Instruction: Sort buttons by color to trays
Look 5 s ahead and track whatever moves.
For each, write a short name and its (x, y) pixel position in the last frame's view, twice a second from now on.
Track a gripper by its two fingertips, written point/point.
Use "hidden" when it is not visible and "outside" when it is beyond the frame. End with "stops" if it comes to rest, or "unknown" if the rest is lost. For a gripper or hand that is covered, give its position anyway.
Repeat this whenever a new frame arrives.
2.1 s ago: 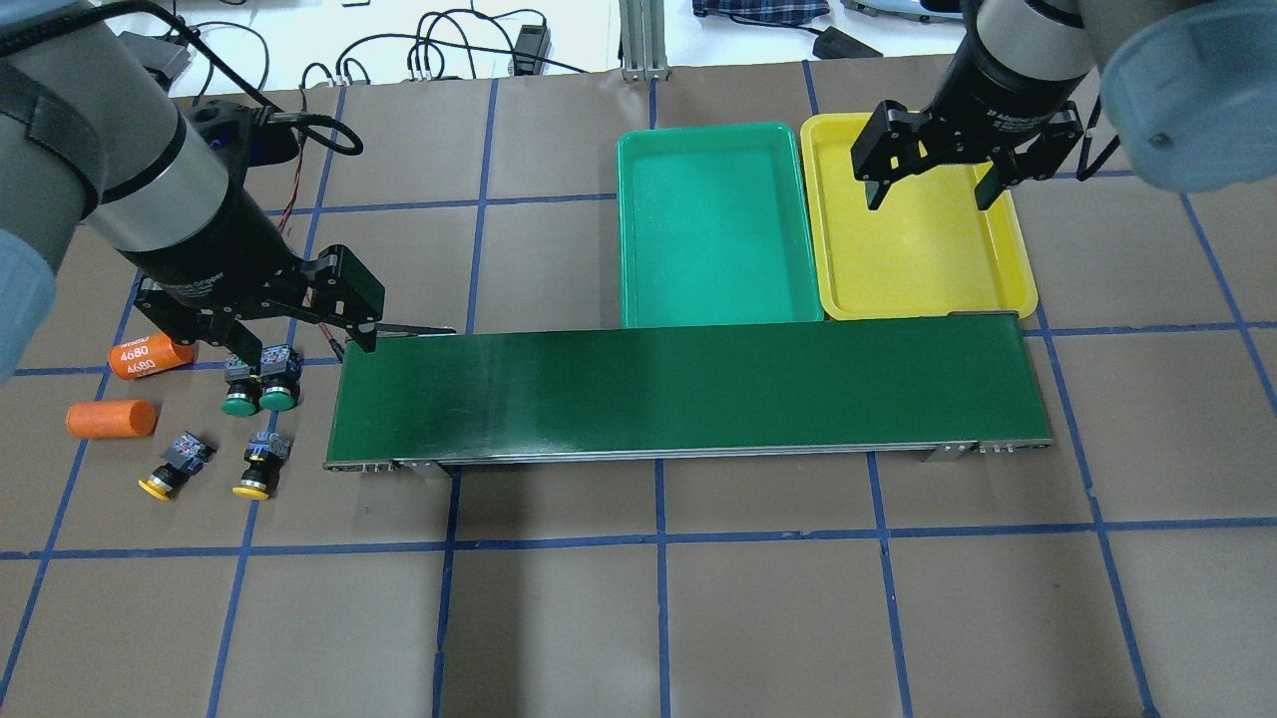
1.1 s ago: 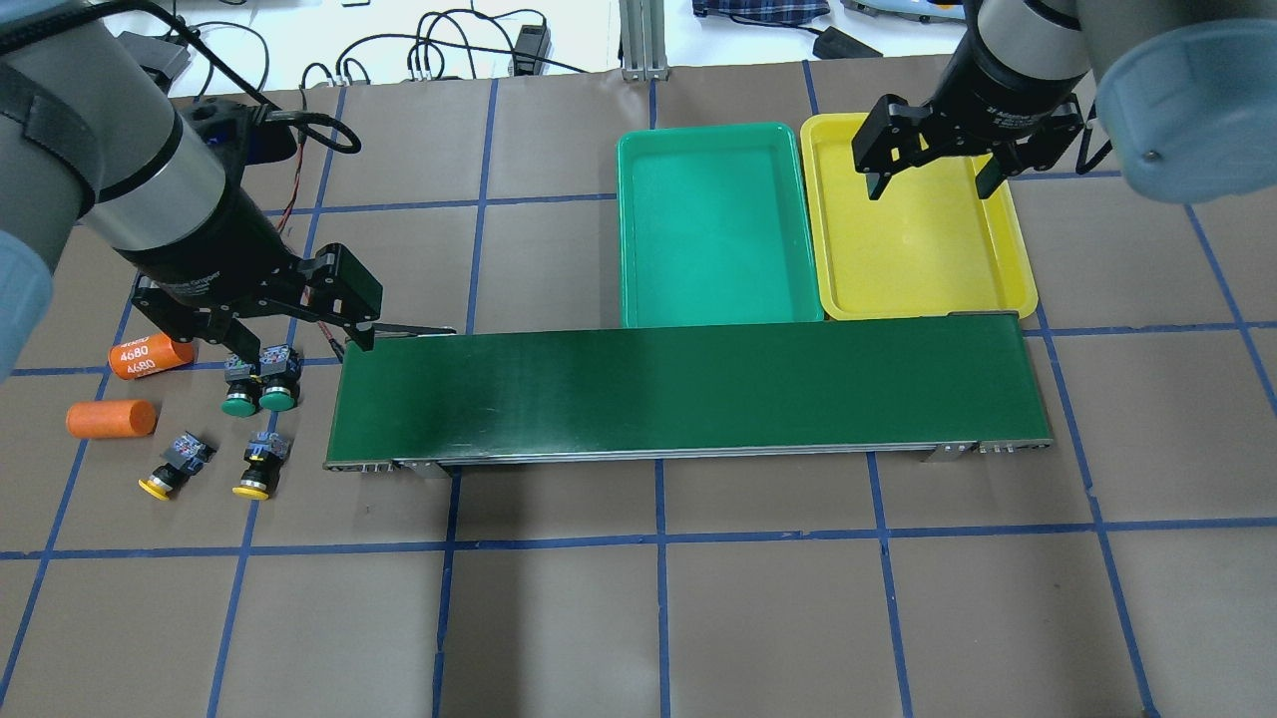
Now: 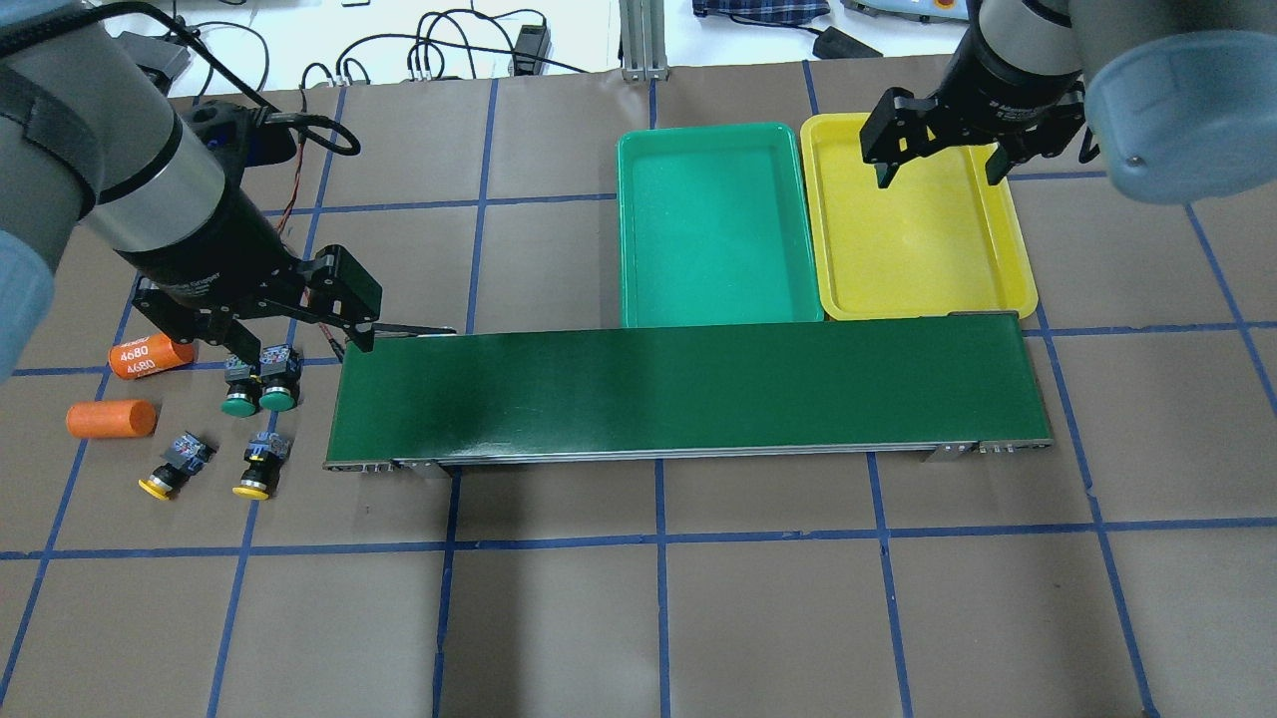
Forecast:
robot's left gripper: (262, 355)/(366, 342) (259, 358)/(363, 346) (210, 352)/(313, 334) (95, 319)/(189, 293) (96, 293)/(179, 274) (116, 304)/(190, 289) (112, 323)/(183, 310) (111, 328)/(182, 316) (112, 332)/(182, 320) (110, 336)/(181, 326) (106, 340)/(178, 330)
robot's right gripper: (885, 178)/(986, 176) (884, 179)/(985, 177) (885, 177)/(986, 176) (890, 181)/(992, 180) (891, 187)/(993, 186) (894, 189)/(997, 188) (890, 212)/(991, 211) (889, 211)/(991, 210) (887, 209)/(988, 208) (890, 209)/(992, 208) (902, 205)/(1005, 200)

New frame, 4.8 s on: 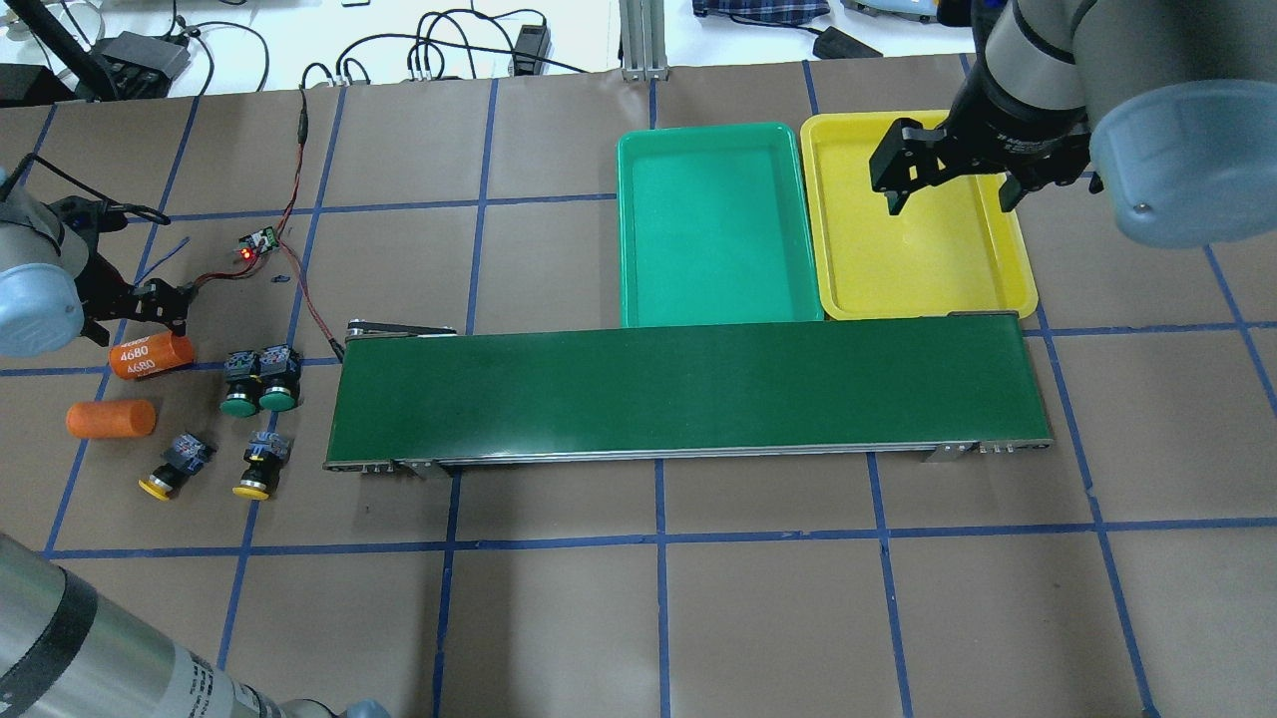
orange cylinder marked 4680: (152, 355) (152, 355) (154, 354) (155, 341) (194, 316) (291, 326) (353, 358) (369, 372) (379, 377) (392, 375) (406, 375)
robot's left gripper: (109, 339)/(179, 329) (110, 343)/(181, 333) (117, 348)/(185, 339) (115, 341)/(181, 338) (154, 298)/(221, 301) (268, 303)/(333, 314) (328, 343)/(394, 356) (340, 353)/(404, 366) (338, 354)/(407, 368) (291, 310)/(366, 322) (129, 294)/(206, 297)
robot's right gripper: (896, 205)/(998, 203) (900, 214)/(1001, 210) (901, 219)/(1002, 212) (899, 216)/(999, 210) (900, 206)/(1001, 200) (894, 196)/(997, 193) (885, 219)/(990, 219) (895, 256)/(1010, 257) (892, 268)/(1003, 265) stops

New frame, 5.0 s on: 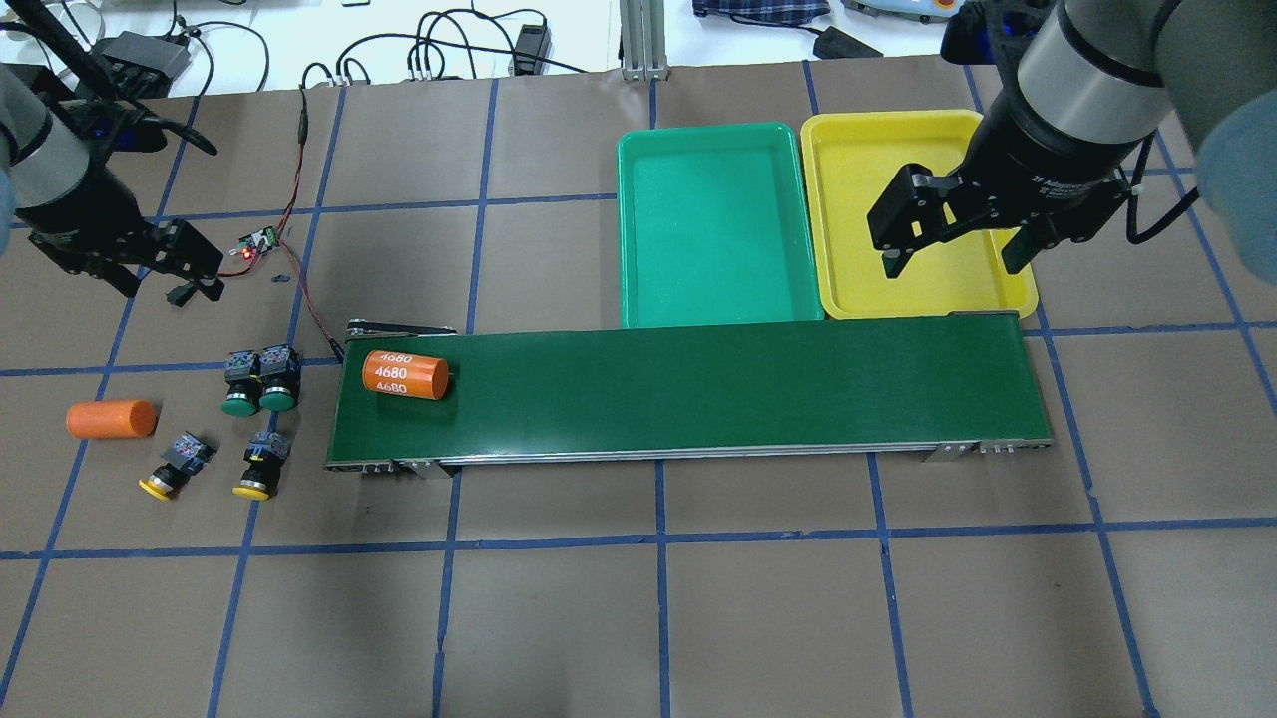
orange cylinder marked 4680: (405, 375) (422, 373) (438, 373) (455, 373) (470, 373) (486, 373) (502, 373) (518, 373) (534, 373) (549, 373) (566, 372)
plain orange cylinder: (112, 419) (112, 419) (112, 419) (112, 419) (111, 421) (110, 424) (110, 427) (110, 428) (117, 390) (171, 341) (286, 328)
robot's left gripper: (139, 291)/(217, 294) (72, 334)/(142, 335) (63, 366)/(130, 370) (65, 384)/(130, 387) (77, 385)/(139, 387) (87, 394)/(148, 395) (82, 407)/(143, 409) (89, 424)/(147, 424) (85, 413)/(140, 413) (147, 332)/(208, 336) (275, 311)/(343, 315)
robot's right gripper: (891, 268)/(1001, 265) (897, 253)/(1006, 247) (895, 245)/(1004, 239) (893, 250)/(999, 243) (892, 253)/(998, 246) (891, 255)/(997, 248) (891, 263)/(996, 256) stops

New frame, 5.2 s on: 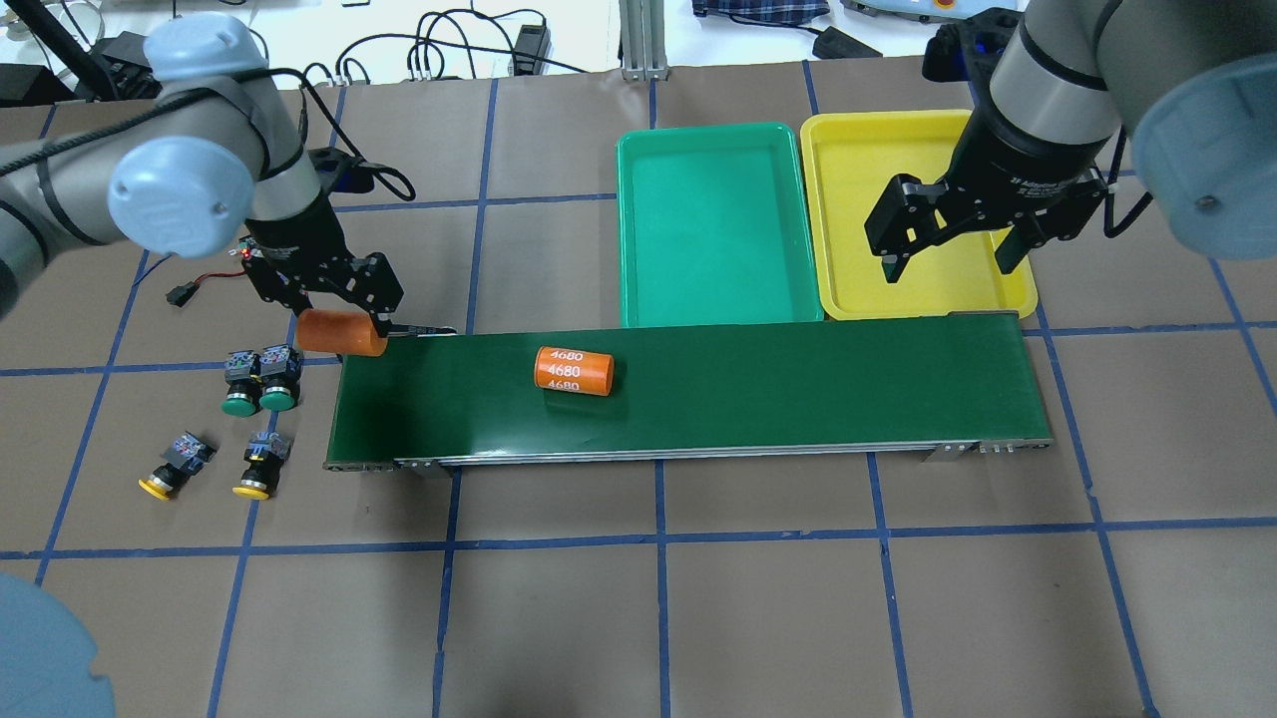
orange cylinder marked 4680: (575, 371) (589, 371) (604, 371) (618, 371) (633, 369) (648, 369) (663, 369) (676, 369) (693, 368) (709, 368) (723, 374)
plain orange cylinder: (341, 333) (363, 353) (384, 371) (395, 373) (409, 371) (424, 371) (437, 371) (451, 371) (467, 369) (481, 371) (494, 381)
yellow push button: (176, 467) (176, 467) (176, 467) (176, 467) (176, 467) (176, 467) (176, 467) (176, 467) (172, 465) (174, 448) (230, 387)
robot's left gripper: (314, 326)/(381, 332) (343, 351)/(407, 357) (354, 362)/(421, 367) (322, 341)/(395, 345) (183, 324)/(253, 333) (140, 367)/(197, 389) (156, 408)/(206, 435) (169, 423)/(213, 451) (184, 435)/(211, 451) (175, 418)/(198, 428) (216, 351)/(248, 351)

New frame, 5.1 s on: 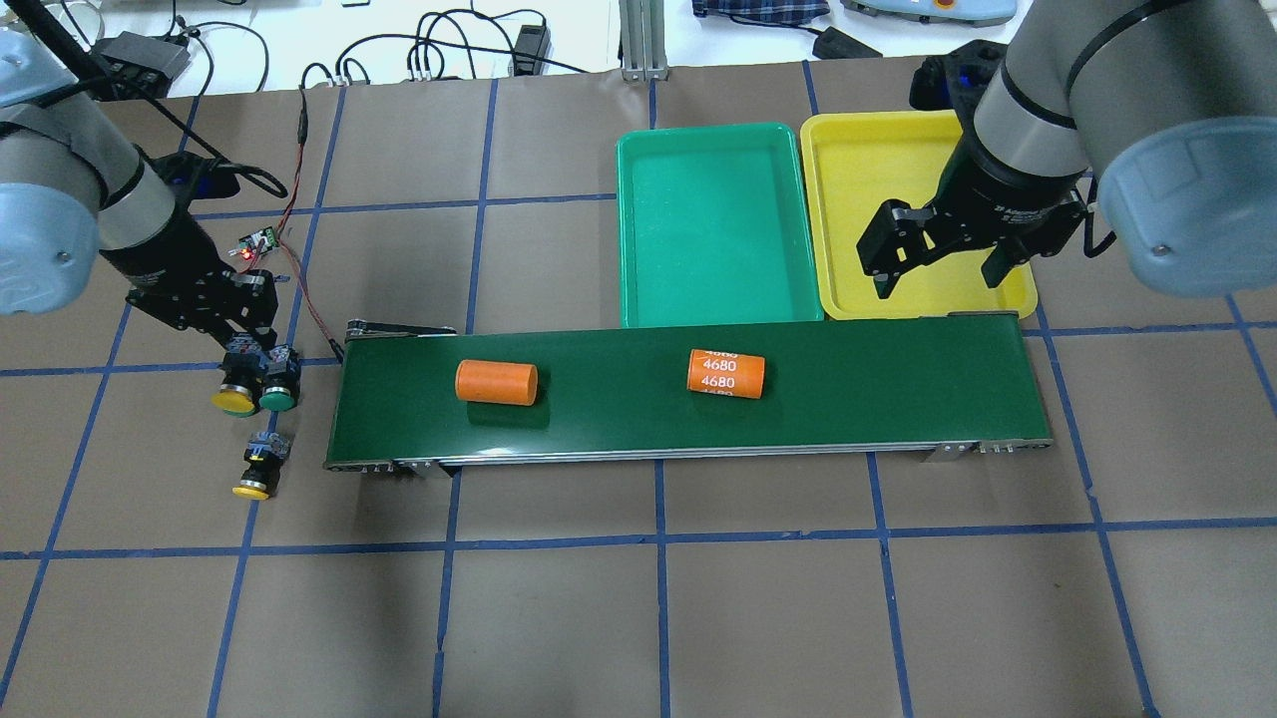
orange cylinder marked 4680: (726, 375) (743, 377) (758, 377) (774, 377) (790, 377) (807, 375) (823, 375) (840, 375) (857, 374) (874, 373) (889, 373)
plain orange cylinder: (497, 383) (513, 381) (529, 380) (544, 379) (559, 379) (575, 379) (592, 379) (608, 379) (624, 378) (640, 377) (656, 377)
yellow push button: (241, 375) (332, 371) (363, 369) (388, 367) (403, 367) (420, 367) (435, 366) (451, 365) (466, 365) (481, 365) (496, 364)
yellow push button: (261, 465) (261, 465) (261, 465) (261, 465) (261, 465) (261, 465) (261, 465) (260, 462) (244, 440) (227, 417) (255, 371)
robot's left gripper: (238, 345)/(270, 343) (324, 346)/(356, 339) (352, 344)/(382, 337) (356, 341)/(405, 330) (261, 316)/(333, 307) (161, 349)/(229, 345) (198, 428)/(260, 427) (219, 454)/(279, 454) (238, 466)/(285, 465) (237, 442)/(258, 442) (243, 358)/(268, 356)
robot's right gripper: (884, 289)/(983, 279) (887, 284)/(988, 273) (891, 278)/(993, 267) (896, 274)/(1002, 263) (899, 251)/(1007, 240) (890, 245)/(995, 236) (886, 240)/(989, 231) (875, 231)/(973, 222) (867, 234)/(964, 225) (863, 237)/(958, 228) (856, 228)/(950, 219)

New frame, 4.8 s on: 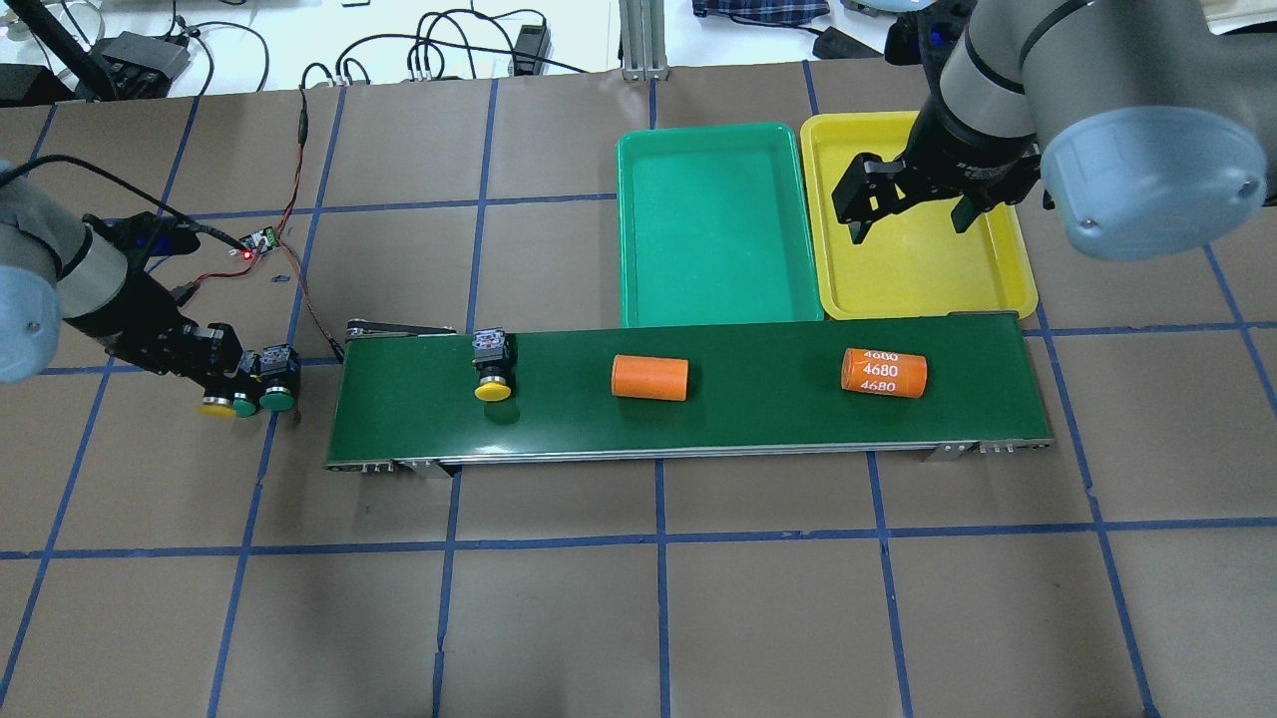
orange cylinder marked 4680: (884, 373) (898, 373) (913, 371) (928, 371) (944, 371) (960, 369) (977, 369) (993, 368) (1008, 367) (1022, 367) hidden
plain orange cylinder: (651, 377) (665, 377) (679, 377) (694, 376) (708, 375) (725, 375) (741, 375) (756, 375) (770, 373) (787, 373) (800, 373)
yellow push button: (491, 365) (505, 363) (520, 363) (534, 363) (549, 363) (563, 363) (580, 361) (593, 361) (609, 361) (623, 361) (635, 361)
yellow push button: (223, 383) (312, 349) (347, 361) (367, 367) (385, 371) (400, 371) (416, 371) (429, 370) (443, 369) (459, 369) (471, 369)
green push button: (241, 383) (241, 383) (241, 383) (241, 383) (241, 383) (241, 383) (241, 383) (241, 383) (241, 383) (233, 381) (221, 363)
robot's left gripper: (221, 387)/(245, 387) (305, 345)/(331, 342) (340, 365)/(366, 361) (355, 377)/(385, 373) (311, 353)/(385, 344) (196, 326)/(269, 323) (184, 362)/(246, 360) (203, 385)/(250, 383) (214, 393)/(256, 390) (228, 396)/(251, 394) (218, 373)/(241, 372)
robot's right gripper: (858, 234)/(953, 224) (859, 227)/(952, 219) (861, 223)/(955, 218) (857, 229)/(947, 226) (864, 223)/(954, 217) (862, 225)/(951, 218) (854, 226)/(942, 218) (807, 241)/(894, 228) (716, 291)/(798, 278) (650, 306)/(724, 296) (602, 306)/(672, 296)

